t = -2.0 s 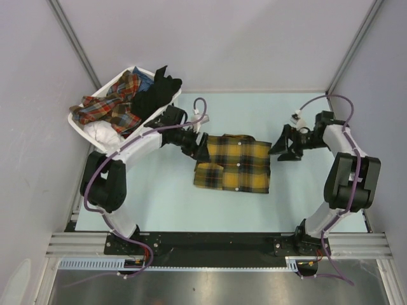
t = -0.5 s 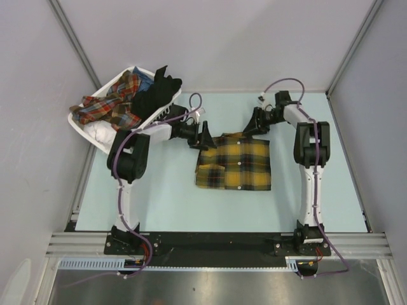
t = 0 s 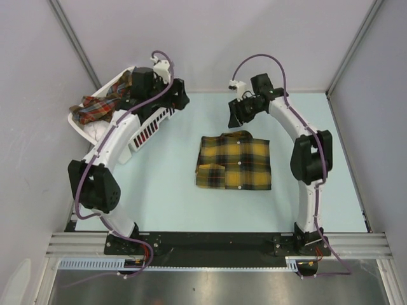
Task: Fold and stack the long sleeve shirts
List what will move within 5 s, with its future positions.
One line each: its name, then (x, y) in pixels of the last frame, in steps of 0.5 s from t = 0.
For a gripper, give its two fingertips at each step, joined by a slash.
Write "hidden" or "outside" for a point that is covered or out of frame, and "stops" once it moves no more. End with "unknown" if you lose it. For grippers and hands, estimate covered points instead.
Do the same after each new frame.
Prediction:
yellow plaid shirt: (234, 162) (234, 162) (235, 167) (235, 172) (236, 177) (236, 177) (228, 163) (207, 130) (214, 144) (225, 158) (226, 157)
robot's left gripper: (169, 96)/(188, 100) (152, 110)/(170, 110) (150, 123)/(167, 124) (181, 138)/(192, 142) (206, 155)/(215, 154) (220, 157)/(225, 155) (222, 154)/(222, 154) (205, 108)/(205, 108) (244, 170)/(245, 173) (223, 125)/(232, 134) (200, 155)/(203, 156)
robot's right gripper: (228, 128)/(234, 124) (201, 183)/(203, 176) (203, 183)/(203, 183) (236, 214)/(234, 211) (252, 187)/(253, 178) (259, 166)/(263, 163) (260, 161)/(265, 161) (266, 146)/(271, 156) (272, 159)/(274, 174) (261, 164)/(264, 177) (255, 155)/(256, 157)

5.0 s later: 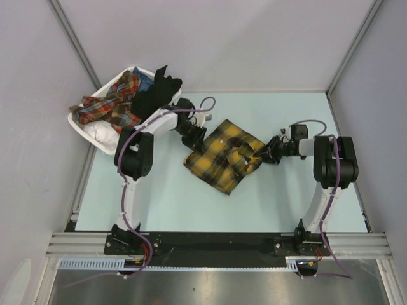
yellow plaid shirt: (226, 156) (232, 162) (235, 165) (234, 167) stops
robot's left gripper: (199, 152)/(203, 154) (215, 195)/(221, 199) (201, 129)/(211, 136) (196, 174)/(197, 175) (184, 143)/(192, 149) (213, 145)/(219, 147) (209, 158)/(213, 159) (198, 149)/(205, 149) (213, 137)/(220, 140) (213, 134)/(219, 136) (210, 139)/(210, 139)
robot's right gripper: (254, 156)/(256, 159) (240, 132)/(248, 135) (265, 155)/(274, 161) (264, 164)/(264, 165) (266, 145)/(272, 146) (231, 131)/(237, 125) (231, 142)/(235, 136) (234, 140)/(234, 140) (232, 133)/(232, 133) stops

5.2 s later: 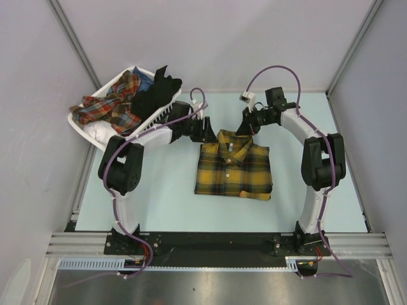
robot's left gripper: (212, 141)/(218, 142) (217, 131)/(222, 135) (219, 137)/(219, 137) (198, 134)/(203, 137) (192, 159)/(196, 161) (213, 151)/(217, 161) (252, 182)/(252, 192) (262, 186)/(261, 197) (268, 194)/(267, 199) (267, 186)/(267, 186) (267, 182)/(267, 186)
robot's right gripper: (236, 134)/(236, 134) (235, 135)/(235, 135) (235, 135)/(235, 135) (258, 136)/(263, 134) (261, 160)/(261, 160) (275, 149)/(283, 151) (273, 174)/(277, 181) (275, 175)/(279, 186) (275, 175)/(280, 191) (265, 168)/(271, 183) (260, 166)/(261, 170)

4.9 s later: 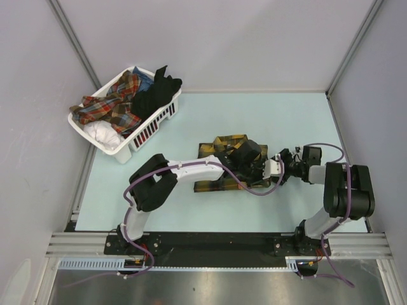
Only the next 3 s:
yellow plaid shirt: (232, 165) (240, 160) (273, 133) (293, 119) (299, 116) stops
robot's left gripper: (267, 184)/(267, 184) (251, 159)/(255, 177) (227, 154)/(234, 170) (208, 149)/(218, 162) (207, 150)/(217, 163) (206, 151)/(215, 164) (198, 117)/(210, 129)
robot's right gripper: (260, 164)/(264, 175) (264, 148)/(264, 148) (296, 121)/(296, 121) (316, 116)/(316, 116) (324, 115)/(324, 115) (327, 113)/(332, 115) (329, 85)/(348, 85)

